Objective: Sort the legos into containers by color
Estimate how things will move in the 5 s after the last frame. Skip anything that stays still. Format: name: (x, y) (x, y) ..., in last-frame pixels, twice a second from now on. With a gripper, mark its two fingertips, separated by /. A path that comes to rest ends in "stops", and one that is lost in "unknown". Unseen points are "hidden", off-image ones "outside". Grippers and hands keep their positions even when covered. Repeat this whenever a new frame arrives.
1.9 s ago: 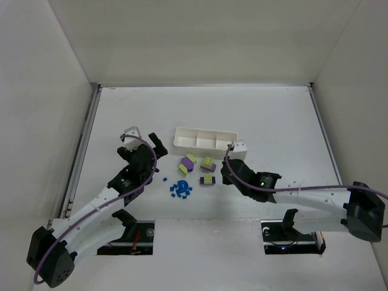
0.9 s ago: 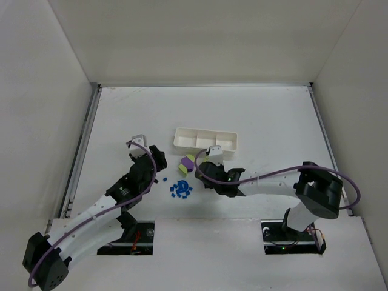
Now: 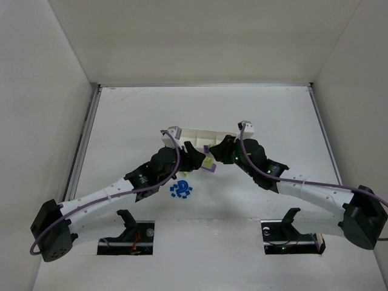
flat purple lego plate: (208, 150) (207, 150) (208, 146) (207, 146) (207, 148) (206, 151) hidden (205, 152) (198, 148) (181, 146) (172, 149)
lime square lego brick: (211, 148) (210, 148) (212, 145) (212, 145) (211, 147) (210, 149) hidden (209, 149) (208, 148) hidden (190, 137)
robot's left gripper: (193, 155)/(204, 155) (198, 149)/(206, 148) (196, 148)/(205, 146) (194, 148)/(204, 147) (196, 150)/(205, 148) (198, 146)/(205, 144) (199, 149)/(206, 146) (201, 148)/(205, 147) (192, 145)/(196, 143) (175, 139)/(179, 138) (164, 147)/(167, 145)
robot's right gripper: (211, 148)/(216, 148) (209, 148)/(214, 149) (211, 144)/(215, 146) (211, 143)/(214, 146) (208, 145)/(210, 148) (209, 148)/(212, 150) (208, 149)/(211, 151) (207, 151)/(211, 152) (207, 148)/(210, 149) (210, 142)/(214, 143) (195, 135)/(200, 135)

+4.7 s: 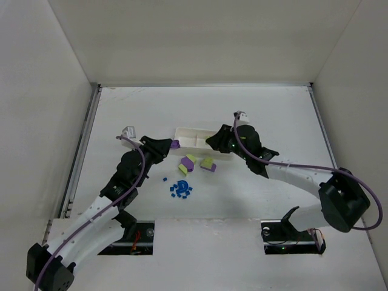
flat purple lego plate: (174, 144) (170, 152) (173, 152) (178, 143) (183, 140) stops
lime square lego brick: hidden (190, 137) (198, 140) (203, 143) stops
curved purple lego brick: (209, 167) (209, 167) (209, 167) (209, 167) (209, 167) (209, 167) (209, 167) (209, 167) (209, 166) (206, 161) (199, 148)
small lime lego brick: (208, 161) (208, 161) (208, 161) (208, 161) (208, 161) (208, 161) hidden hidden hidden hidden (205, 145)
lime rectangular lego brick: (207, 164) (207, 164) (207, 164) (207, 164) (207, 164) (207, 164) (207, 164) (207, 164) hidden hidden (203, 145)
robot's left gripper: (166, 141)/(170, 139) (163, 149)/(167, 146) (167, 149)/(171, 146) (172, 139)/(176, 137) (180, 132)/(184, 130) (175, 133)/(183, 130) (170, 134)/(178, 130) (163, 140)/(171, 136) (162, 143)/(169, 139) (175, 148)/(182, 144) (185, 142)/(192, 140)
robot's right gripper: (207, 140)/(212, 140) (189, 135)/(195, 135) (197, 136)/(202, 136) (207, 135)/(216, 135) (212, 144)/(217, 144) (205, 153)/(219, 150) (203, 165)/(218, 159) (201, 166)/(213, 159) (204, 167)/(211, 163) (203, 157)/(211, 153) (200, 145)/(205, 147)

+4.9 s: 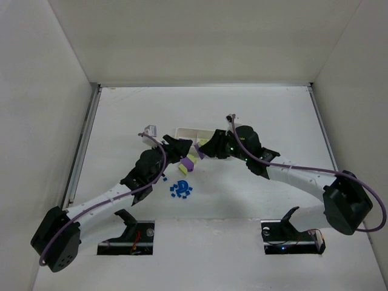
curved purple lego brick: (199, 151) (198, 138) (196, 134) (195, 133) (193, 133) (188, 131) (185, 129) (187, 127) hidden hidden (189, 136)
small lime lego brick: (204, 147) (205, 136) (202, 133) (202, 133) (201, 133) (205, 136) (207, 139) (211, 144) (214, 147) (210, 148) (208, 151)
lime rectangular lego brick: (202, 147) (203, 136) (201, 133) (200, 133) (200, 133) (203, 135) (205, 137) (209, 142) (212, 145) (208, 146) (205, 149)
robot's left gripper: (184, 143)/(191, 140) (188, 142)/(194, 140) (190, 141)/(197, 139) (191, 138)/(197, 136) (193, 137)/(197, 135) (191, 138)/(195, 136) (182, 133)/(186, 130) (185, 132)/(191, 129) (183, 137)/(192, 133) (188, 137)/(197, 132) (197, 148)/(205, 143)
robot's right gripper: (200, 148)/(206, 149) (201, 135)/(203, 139) (198, 132)/(199, 137) (198, 132)/(197, 138) (196, 132)/(195, 138) (198, 135)/(197, 140) (203, 137)/(202, 142) (207, 144)/(210, 147) (210, 148)/(214, 150) (207, 148)/(212, 149) (204, 153)/(209, 153)

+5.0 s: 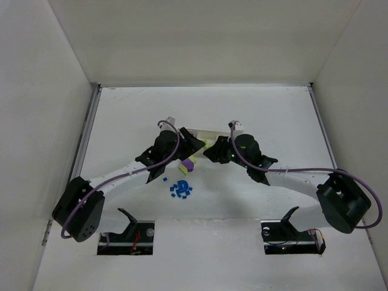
small lime lego brick: (208, 151) (207, 152) (205, 154) (204, 153) (206, 152) (207, 151) (211, 144) stops
lime rectangular lego brick: (206, 149) (204, 150) (201, 152) (200, 152) (201, 152) (200, 152) (196, 150) (195, 145) (200, 141) (206, 141) (207, 140)
robot's left gripper: (196, 149)/(204, 143) (202, 148)/(206, 145) (203, 148)/(205, 147) (200, 148)/(202, 146) (199, 147)/(201, 145) (198, 147)/(201, 145) (193, 145)/(195, 143) (189, 142)/(191, 140) (195, 134)/(198, 133) (203, 136)/(207, 134) (192, 132)/(201, 129)
robot's right gripper: (204, 152)/(209, 152) (203, 154)/(208, 154) (202, 155)/(207, 155) (199, 154)/(210, 152) (203, 151)/(209, 151) (206, 150)/(210, 150) (211, 142)/(215, 143) (208, 136)/(215, 137) (217, 132)/(222, 133) (223, 135)/(231, 137) (215, 143)/(218, 143)

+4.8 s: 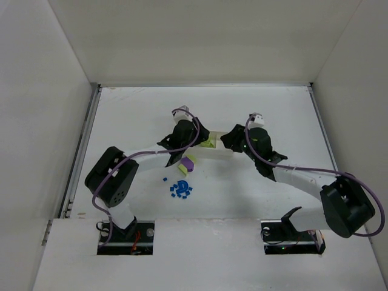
purple oval lego: (187, 164) (187, 164) (187, 164) (188, 164) (189, 164) (189, 161) (191, 159) (193, 161) (194, 159) (209, 151) (222, 146)
lime curved lego brick: (183, 170) (183, 170) hidden hidden hidden hidden (184, 160) (186, 160) (186, 159) (188, 151) (205, 142)
lime sloped lego brick: (192, 158) (192, 158) (192, 158) (192, 159) (194, 161) (196, 159) (198, 158) (200, 160) (201, 158) hidden hidden
robot's left gripper: (199, 134)/(208, 131) (178, 142)/(186, 139) (176, 167)/(187, 165) (180, 171)/(188, 171) (182, 170)/(186, 170) (181, 167)/(185, 167) (184, 165)/(188, 165) (185, 166)/(189, 166) (187, 165)/(190, 165) (187, 159)/(191, 159) (202, 141)/(205, 141)
robot's right gripper: (221, 137)/(228, 138) (193, 162)/(206, 159) (201, 156)/(213, 155) (201, 156)/(214, 156) (200, 156)/(213, 155) (198, 156)/(212, 156) (197, 154)/(208, 156) (194, 156)/(199, 158) (192, 156)/(196, 158) (205, 150)/(207, 152) (221, 143)/(224, 145)

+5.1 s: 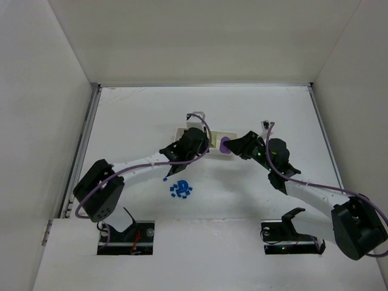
purple oval lego: (225, 145) (228, 149) (228, 149) (228, 149) (218, 150) (212, 143) (205, 137) (204, 136) (202, 136) (197, 137) (195, 137)
robot's left gripper: (204, 140)/(208, 140) (213, 140)/(216, 141) (209, 141)/(216, 142) (207, 134)/(217, 133) (200, 151)/(208, 142) (199, 146)/(202, 137) (200, 144)/(203, 136) (201, 141)/(203, 136) (200, 140)/(201, 136) (195, 142)/(196, 137) (194, 141)/(195, 137)
robot's right gripper: (224, 142)/(227, 144) (227, 146)/(231, 147) (227, 146)/(231, 147) (227, 146)/(231, 147) (218, 146)/(221, 148) (211, 133)/(212, 136) (205, 133)/(206, 137) (204, 133)/(203, 137) (202, 132)/(201, 138) (205, 136)/(205, 141) (206, 137)/(205, 140)

